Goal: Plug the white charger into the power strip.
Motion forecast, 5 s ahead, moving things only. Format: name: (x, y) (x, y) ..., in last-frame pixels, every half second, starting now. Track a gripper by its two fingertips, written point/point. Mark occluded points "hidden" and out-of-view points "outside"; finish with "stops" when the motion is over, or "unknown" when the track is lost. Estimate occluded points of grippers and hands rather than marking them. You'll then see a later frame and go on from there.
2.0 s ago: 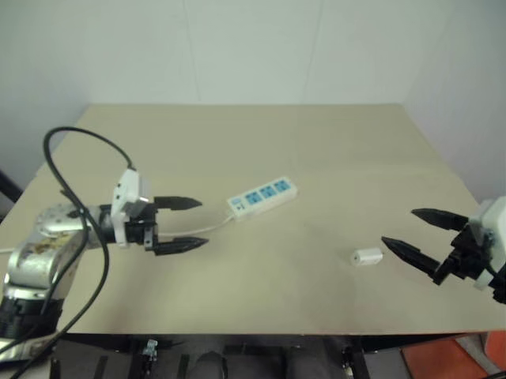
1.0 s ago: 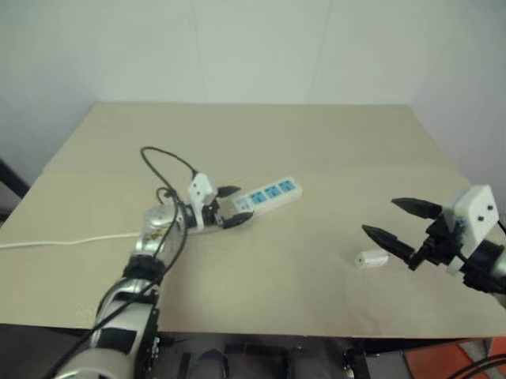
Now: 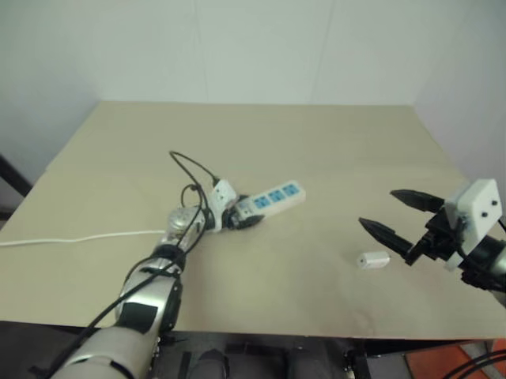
white power strip with blue sockets: (270, 201) (271, 216) (272, 231) (272, 240) (272, 241) (276, 247) (286, 257) stops
left gripper: (253, 197)/(265, 216) (251, 208)/(260, 232) (249, 219)/(255, 248) (252, 225)/(256, 255) (252, 227)/(256, 257) (255, 232)/(259, 260) (265, 239)/(267, 269) stops
right gripper: (390, 192)/(358, 218) (389, 192)/(357, 218) (387, 191)/(356, 219) (386, 191)/(355, 219) (385, 191)/(354, 218) (384, 194)/(357, 224) (369, 218)/(358, 256) (370, 239)/(364, 269) (374, 250)/(371, 279) (373, 253)/(370, 280) (365, 252)/(363, 268)

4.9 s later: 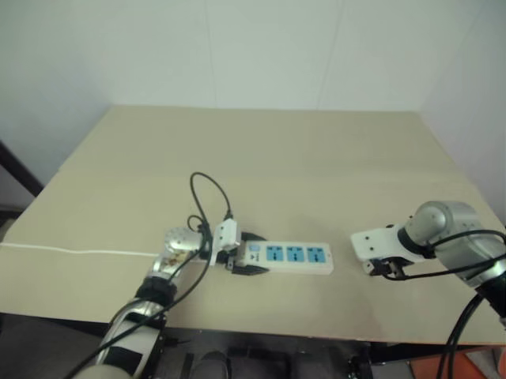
white charger: (379, 265) (340, 239) (301, 214) (278, 227) (270, 236) (268, 236) (271, 240) (275, 243) (271, 243) stops
right gripper: (373, 257)/(371, 274) (334, 230)/(329, 245) (296, 204)/(288, 216) (273, 217)/(266, 228) (265, 226)/(258, 238) (263, 226)/(256, 239) (266, 229)/(259, 243) (270, 232)/(264, 247) (267, 233)/(260, 249) stops

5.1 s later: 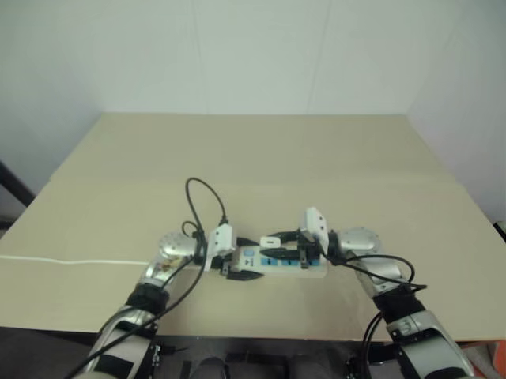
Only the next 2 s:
left gripper: (261, 245)/(265, 275) (260, 245)/(264, 276) (260, 245)/(264, 280) (247, 237)/(249, 273) (231, 228)/(230, 263)
right gripper: (266, 235)/(259, 252) (266, 236)/(259, 259) (264, 235)/(259, 265) (301, 232)/(295, 263) (348, 228)/(338, 261)

